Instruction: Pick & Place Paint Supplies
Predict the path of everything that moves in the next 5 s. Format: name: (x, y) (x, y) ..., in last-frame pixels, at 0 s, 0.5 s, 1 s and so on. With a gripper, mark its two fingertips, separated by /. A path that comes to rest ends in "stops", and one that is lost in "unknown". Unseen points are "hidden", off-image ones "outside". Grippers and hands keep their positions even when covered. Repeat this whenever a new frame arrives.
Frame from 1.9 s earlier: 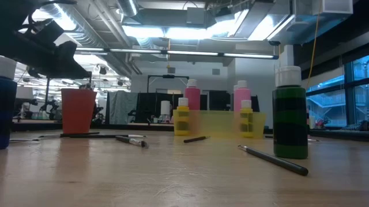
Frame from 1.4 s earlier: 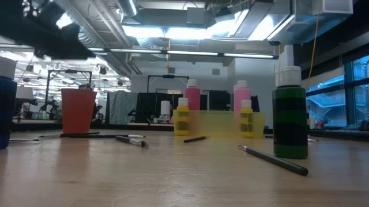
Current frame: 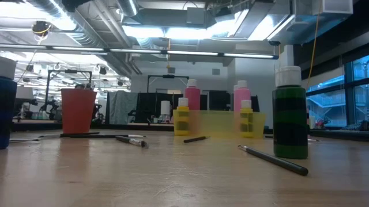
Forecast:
robot's right gripper: outside outside (269, 2)/(275, 10) (297, 59)/(312, 62) (289, 78)/(305, 81) (289, 96)/(305, 99) (291, 103)/(307, 105) (293, 103)/(305, 105) (295, 109)/(306, 109) (296, 111)/(304, 111) (299, 110)/(306, 110)

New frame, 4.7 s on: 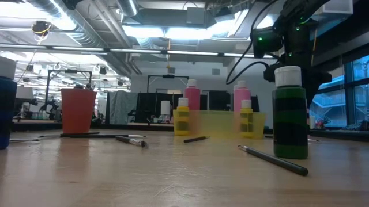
small pink paint bottle with black stripes: hidden hidden (280, 76) (249, 77) (224, 81) (222, 89) (219, 98) (219, 103) (227, 110) (230, 117) (230, 118)
robot's right gripper: (298, 111)/(305, 111) (297, 101)/(303, 102) (273, 59)/(279, 63) (232, 47)/(236, 51) (223, 72)/(227, 74) (219, 86)/(224, 88) (216, 93)/(221, 94) (217, 94)/(219, 95) (229, 102)/(227, 102) (229, 109)/(226, 109) (230, 111)/(227, 111)

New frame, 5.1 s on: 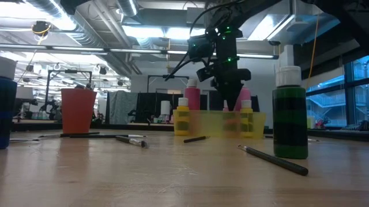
robot's right gripper: (230, 111)/(228, 111) (233, 113)/(229, 112) (236, 113)/(233, 111) (225, 97)/(222, 95) (210, 43)/(214, 56) outside/(223, 19) outside outside/(280, 15) (315, 65)/(322, 69) (302, 93)/(307, 97) (318, 130)/(323, 131)

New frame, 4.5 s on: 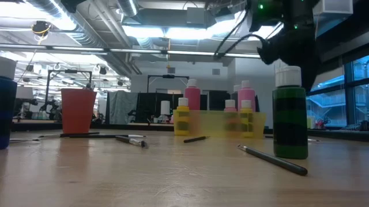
robot's right gripper: (301, 91)/(306, 95) (317, 128)/(322, 129) (313, 137)/(320, 137) (310, 136)/(316, 137) (319, 144)/(326, 144) (317, 144)/(323, 144) (317, 144)/(323, 144) (316, 144)/(321, 144) (315, 144)/(317, 144) (317, 144)/(318, 144) (320, 144)/(320, 144)

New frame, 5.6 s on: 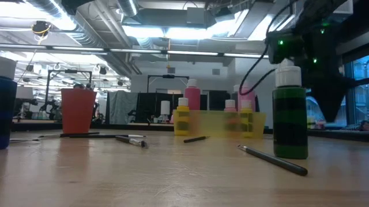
thin black paintbrush: (306, 118) (295, 38) hidden hidden hidden hidden hidden hidden hidden hidden (121, 1)
robot's left gripper: outside outside outside outside outside outside/(188, 1) outside outside outside outside outside
robot's right gripper: (332, 123)/(332, 123) (293, 48)/(293, 48) outside outside outside outside outside outside outside outside outside

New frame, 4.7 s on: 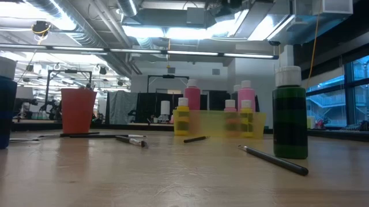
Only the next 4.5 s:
thin black paintbrush: hidden (121, 1) (103, 20) (91, 37) (90, 48) (92, 53) (91, 55) (91, 57) (91, 58) (91, 61)
robot's left gripper: outside outside (105, 21)/(105, 20) (100, 41)/(100, 41) (98, 52)/(99, 52) (101, 58)/(101, 58) (100, 59)/(100, 58) (100, 59)/(100, 58) (100, 59)/(100, 59) (100, 64)/(101, 64)

